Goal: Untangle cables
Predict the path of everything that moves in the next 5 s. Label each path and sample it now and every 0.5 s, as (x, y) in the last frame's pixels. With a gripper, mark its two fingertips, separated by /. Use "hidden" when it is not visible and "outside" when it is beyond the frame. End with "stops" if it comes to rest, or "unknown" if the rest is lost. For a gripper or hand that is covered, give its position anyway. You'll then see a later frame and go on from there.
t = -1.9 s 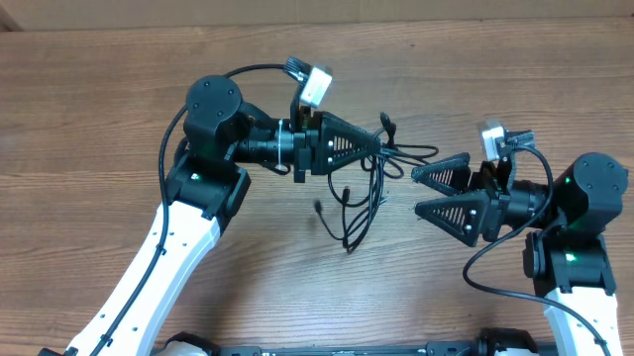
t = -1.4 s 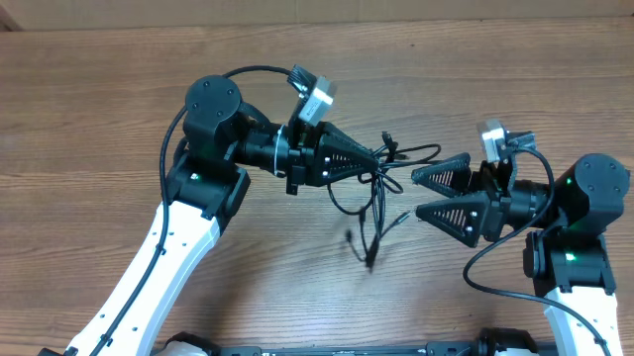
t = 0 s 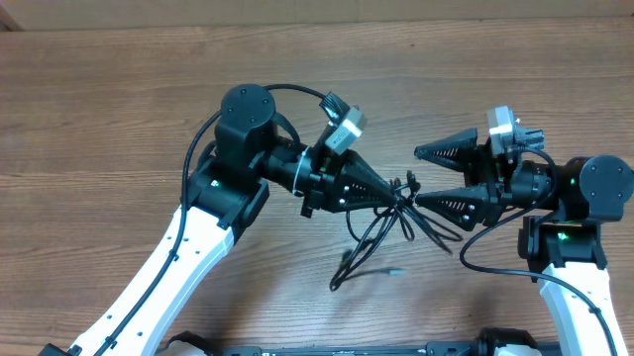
thin black cable with silver plugs: (381, 237) (389, 231) (390, 229) (384, 226) (383, 210) (383, 196) (379, 193) (357, 184) (331, 202) (302, 237) (303, 243)
coiled black USB cable: (394, 229) (401, 224) (404, 223) (403, 221) (406, 211) (403, 204) (391, 203) (367, 197) (342, 215) (319, 249) (319, 252)
robot's left gripper: (397, 200)/(397, 201) (408, 195)/(408, 195) (410, 191)/(410, 191) (411, 167)/(411, 167) (403, 149)/(403, 149) (387, 132)/(387, 132) (399, 143)/(399, 143) (382, 139)/(382, 139) (341, 134)/(341, 134) (290, 166)/(329, 181) (270, 186)/(313, 199)
robot's right gripper: (417, 194)/(416, 152) (417, 193)/(416, 160) (416, 183)/(416, 178) (416, 175)/(416, 174) (416, 169)/(416, 169) (417, 190)/(414, 165) (418, 205)/(412, 157) (419, 202)/(412, 159) (419, 201)/(411, 162) (416, 187)/(408, 157) (416, 186)/(408, 157)

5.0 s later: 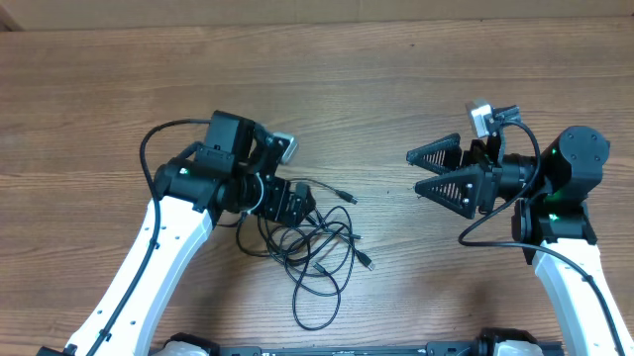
thin black cable with silver plugs: (303, 243) (303, 243) (303, 243) (303, 243) (304, 243) (306, 243) (307, 242) (309, 225) (307, 194) (296, 179) (285, 163)
coiled black USB cable: (319, 252) (319, 252) (319, 252) (319, 252) (319, 252) (320, 252) (322, 250) (323, 233) (318, 207) (308, 198) (297, 188)
robot's left gripper: (270, 186)/(313, 199) (249, 216)/(296, 222) (235, 248)/(282, 243) (238, 242)/(282, 235) (232, 245)/(275, 238) (245, 240)/(271, 236) (257, 235)/(263, 234) (276, 214)/(276, 214) (267, 135)/(267, 135) (250, 107)/(250, 107) (252, 109)/(252, 109)
robot's right gripper: (416, 186)/(408, 157) (416, 187)/(408, 156) (416, 187)/(408, 156) (415, 187)/(408, 157) (415, 186)/(407, 157) (415, 186)/(408, 157) (415, 186)/(408, 157) (415, 186)/(407, 159) (415, 185)/(407, 161) (414, 180)/(406, 161) (421, 118)/(422, 125)

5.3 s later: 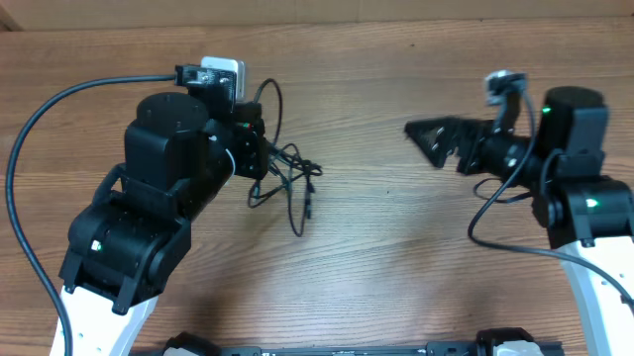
thin black cable with silver plugs: (278, 153) (325, 136) (331, 144) (334, 136) (323, 129) (239, 119) (254, 131) (280, 127) (308, 120) (316, 117) (290, 95)
coiled black USB cable: (291, 183) (331, 174) (322, 190) (326, 183) (324, 188) (270, 170) (270, 172) (276, 183) (285, 198) (305, 190) (311, 188)
robot's left gripper: (260, 106)/(260, 106) (321, 95)/(321, 95) (337, 97)/(337, 97) (323, 78)/(324, 78) (293, 60)/(293, 60) (200, 64)/(200, 63) (241, 62)/(241, 62) (303, 61)/(303, 61) (319, 57)/(319, 57) (319, 48)/(320, 48) (276, 5)/(276, 5)
robot's right gripper: (409, 129)/(442, 130) (362, 176)/(401, 150) (338, 205)/(362, 160) (341, 193)/(341, 192) (345, 195)/(345, 195) (414, 182)/(414, 182) (379, 182)/(409, 162) (359, 198)/(389, 164) (330, 205)/(354, 170) (325, 201)/(346, 166) (328, 204)/(349, 172)

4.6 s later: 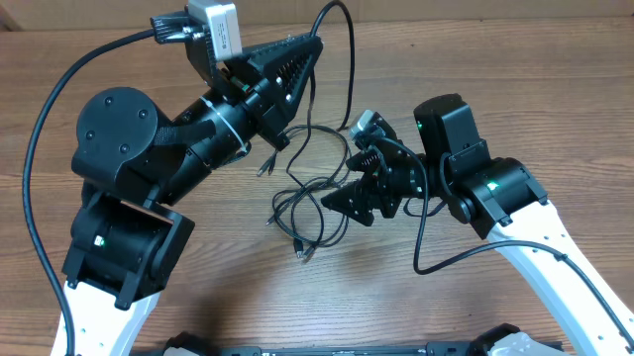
thin black cable with silver plugs: (318, 117) (283, 89) (198, 91) (168, 99) (148, 133) (128, 167) (157, 167) (181, 168) (177, 143) (176, 137) (176, 137)
robot's left gripper: (319, 48)/(319, 48) outside outside outside outside outside (67, 46)/(67, 46) (83, 110)/(132, 81) (97, 170)/(146, 139) (153, 197)/(193, 169) (158, 199)/(191, 168)
robot's right gripper: (325, 201)/(346, 167) (329, 204)/(349, 172) (332, 204)/(355, 172) (332, 202)/(362, 180) (328, 198)/(359, 175) (326, 200)/(355, 174) (311, 225)/(325, 190) (310, 228)/(322, 194) stops

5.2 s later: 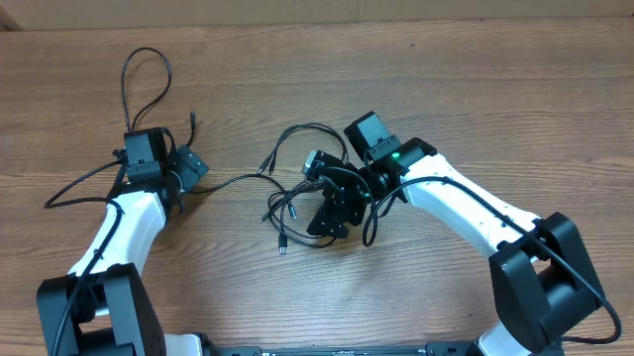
thin black cable with silver plugs: (176, 137) (175, 135) (170, 137) (149, 154) (149, 158) (160, 154) (170, 150) (191, 141) (185, 144) (162, 160) (163, 188)
coiled black USB cable: (307, 188) (303, 188) (291, 190) (244, 197) (229, 199) (229, 199) (229, 199) (234, 201) (260, 190) (324, 165) (358, 160)
robot's left gripper: (155, 190)/(186, 157) (179, 184)/(179, 184) (136, 144)/(136, 144) (125, 122)/(125, 122) (139, 124)/(139, 124) (144, 120)/(144, 120) (169, 103)/(169, 103) (187, 94)/(187, 94) (147, 97)/(147, 97) (128, 125)/(128, 125) (122, 164)/(155, 137)
robot's right gripper: (311, 230)/(324, 197) (311, 230)/(324, 198) (312, 230)/(324, 198) (309, 228)/(322, 192) (278, 212)/(286, 169) (262, 217)/(267, 179) (242, 226)/(244, 190) (247, 211)/(249, 198) (274, 191)/(274, 191) (359, 163)/(360, 163) (403, 166)/(421, 178)

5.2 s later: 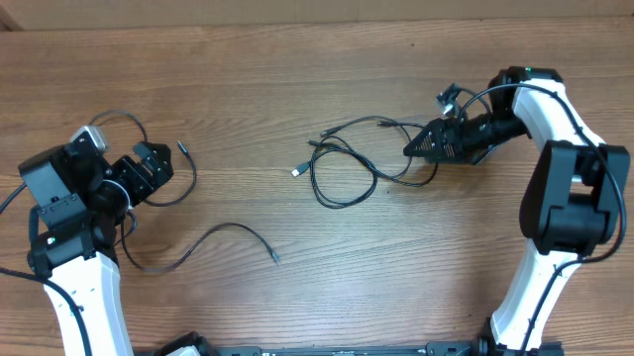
thin black cable with silver plugs: (165, 204) (164, 201) (164, 201) (164, 201) (166, 201) (172, 200) (178, 201) (139, 222) (109, 246) (107, 252) (107, 253)
robot's left gripper: (127, 174)/(161, 145) (153, 204)/(196, 182) (127, 235)/(163, 196) (113, 248)/(143, 207) (121, 226)/(146, 188) (135, 207)/(159, 171) (144, 208)/(146, 206) (101, 244)/(101, 244) (55, 287)/(55, 287) (48, 297)/(47, 292) (42, 292)/(44, 243)
robot's right gripper: (407, 153)/(424, 158) (412, 146)/(431, 147) stops

